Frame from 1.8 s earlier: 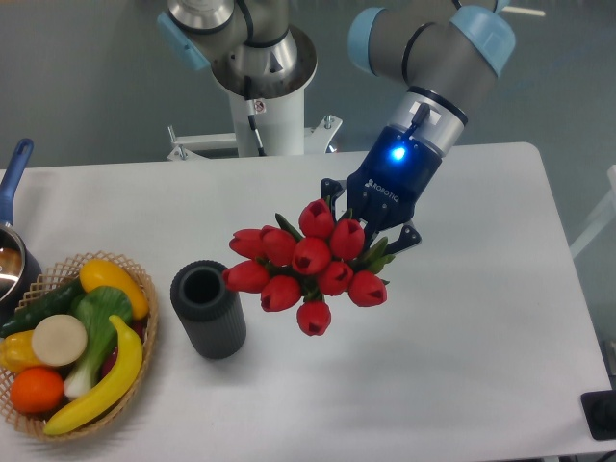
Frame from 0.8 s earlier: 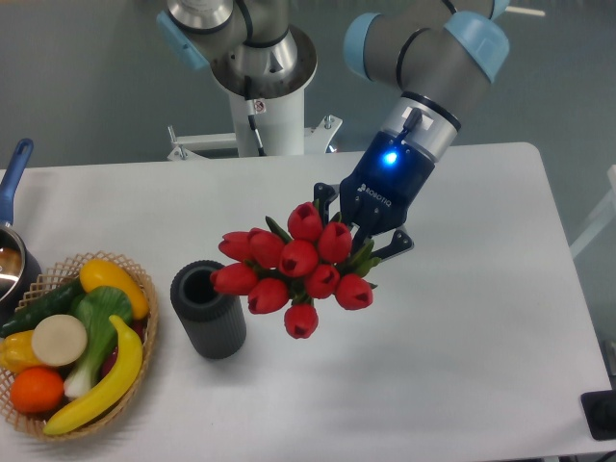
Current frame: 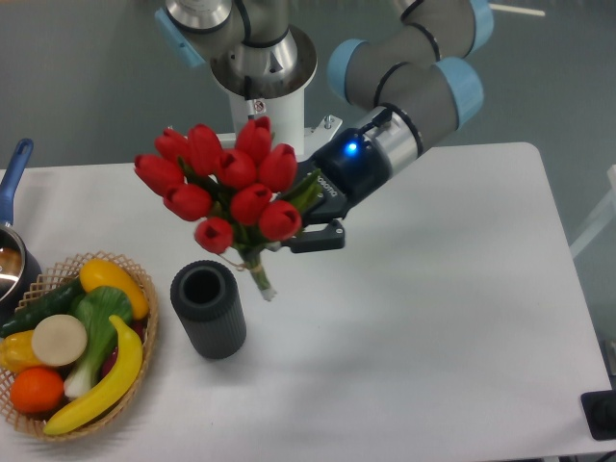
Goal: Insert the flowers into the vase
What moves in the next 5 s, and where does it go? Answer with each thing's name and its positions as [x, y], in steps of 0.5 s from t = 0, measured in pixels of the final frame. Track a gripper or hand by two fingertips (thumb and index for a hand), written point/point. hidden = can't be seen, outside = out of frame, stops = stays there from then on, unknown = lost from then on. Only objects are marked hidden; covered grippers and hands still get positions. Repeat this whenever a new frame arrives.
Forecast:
red tulip bouquet: [229, 197] [189, 185] [187, 186] [198, 204] [206, 220] [206, 229] [203, 233] [202, 241] [205, 253] [207, 260] [207, 265]
gripper: [243, 252]/[235, 243] [199, 243]/[192, 233] [190, 240]/[184, 230] [197, 251]/[190, 241] [204, 264]/[198, 253] [206, 272]/[199, 261] [201, 268]/[195, 257] [200, 272]/[193, 262] [205, 283]/[198, 273] [207, 288]/[201, 278] [210, 291]/[204, 280]

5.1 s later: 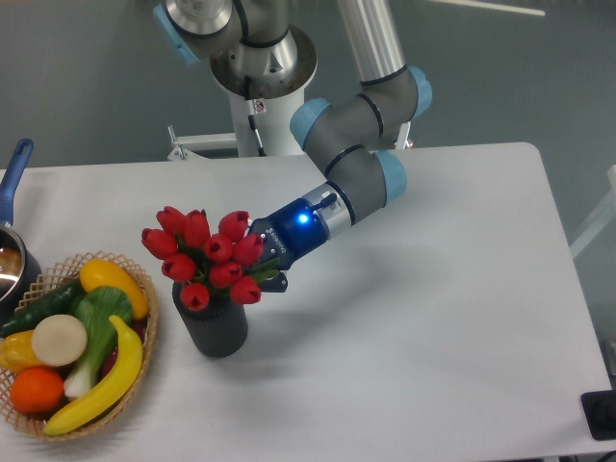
red tulip bouquet: [207, 266] [204, 266] [202, 264] [219, 256] [224, 243] [225, 239] [223, 237] [223, 239] [211, 244] [199, 250] [187, 254]
gripper: [211, 291]/[205, 280] [211, 292]/[203, 280] [210, 291]/[201, 277] [213, 292]/[201, 273] [214, 291]/[199, 269] [211, 288]/[194, 262] [208, 285]/[193, 261] [212, 289]/[192, 259] [204, 290]/[184, 258] [213, 291]/[183, 246] [222, 288]/[190, 242]

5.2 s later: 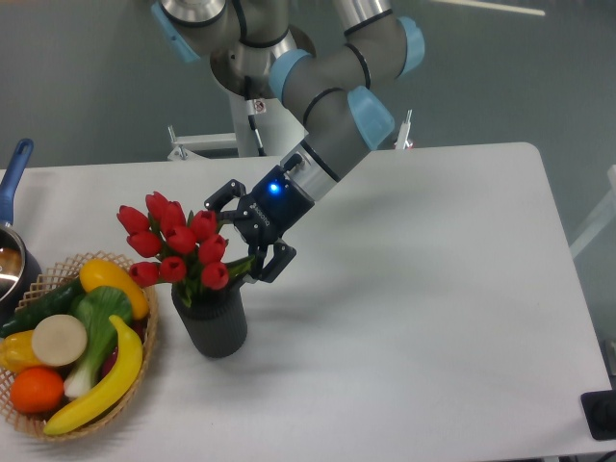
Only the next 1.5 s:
human hand: outside outside [180, 424]/[222, 399] [182, 352]/[246, 321]
gripper: [232, 288]/[201, 245] [273, 272]/[237, 234] [387, 213]/[338, 193] [447, 143]/[402, 116]

